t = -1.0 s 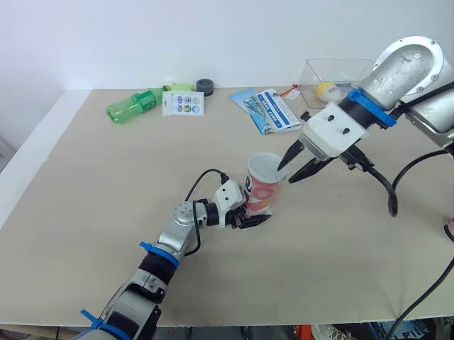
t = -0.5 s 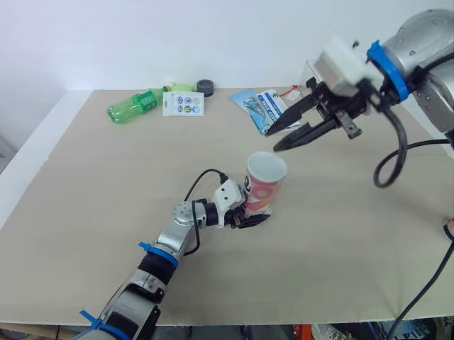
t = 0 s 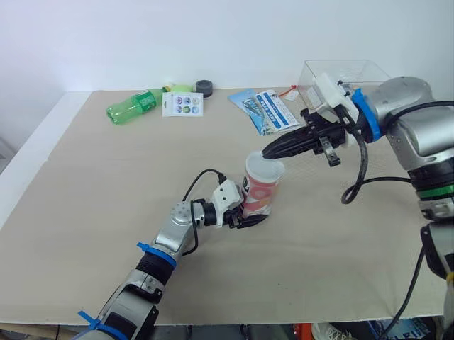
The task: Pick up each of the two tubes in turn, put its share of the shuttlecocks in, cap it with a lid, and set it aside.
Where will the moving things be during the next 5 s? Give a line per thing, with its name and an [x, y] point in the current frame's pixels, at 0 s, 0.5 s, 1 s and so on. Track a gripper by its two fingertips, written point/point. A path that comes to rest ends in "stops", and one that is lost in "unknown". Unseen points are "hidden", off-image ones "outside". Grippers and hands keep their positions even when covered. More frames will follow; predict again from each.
pink shuttlecock tube: [261, 186] [260, 186] [259, 186] [258, 187] [258, 187] [258, 188] [258, 189] [258, 190] [256, 189] [252, 189] [249, 188]
white round lid: [265, 166] [264, 167] [263, 168] [263, 168] [262, 169] [262, 170] [262, 171] [263, 172] [261, 171] [256, 169] [253, 169]
left gripper: [269, 215]/[258, 192] [267, 215]/[256, 192] [267, 215]/[256, 192] [266, 215]/[256, 192] [266, 215]/[255, 192] [265, 216]/[254, 193] [266, 217]/[254, 193] [265, 218]/[254, 192] [256, 222]/[245, 192] [242, 225]/[231, 194] [233, 234]/[221, 201]
right gripper: [262, 157]/[261, 152] [249, 164]/[248, 160] [250, 169]/[250, 164] [249, 171]/[249, 166] [248, 171]/[247, 166] [245, 171]/[244, 166] [252, 170]/[251, 165] [284, 154]/[288, 140] [286, 170]/[294, 148] [256, 214]/[267, 188] [240, 220]/[253, 195]

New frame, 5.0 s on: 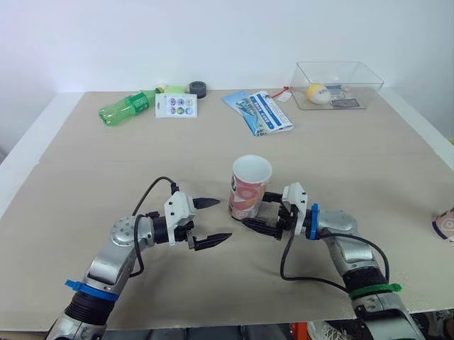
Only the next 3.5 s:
pink shuttlecock tube: [249, 188] [247, 187] [244, 187] [256, 181] [313, 161] [347, 169] [382, 177] [410, 183]
white round lid: [253, 169] [250, 169] [247, 169] [261, 163] [327, 140] [365, 148] [404, 156] [435, 162]
left gripper: [233, 234]/[221, 201] [230, 234]/[216, 203] [229, 230]/[214, 200] [231, 230]/[216, 200] [237, 232]/[224, 199] [240, 232]/[228, 199] [242, 232]/[231, 199] [245, 232]/[234, 199]
right gripper: [240, 220]/[253, 195] [231, 218]/[246, 193] [226, 217]/[240, 193] [235, 208]/[250, 189] [279, 183]/[302, 170] [307, 198]/[333, 190] [334, 213]/[364, 210] [356, 225]/[389, 226]

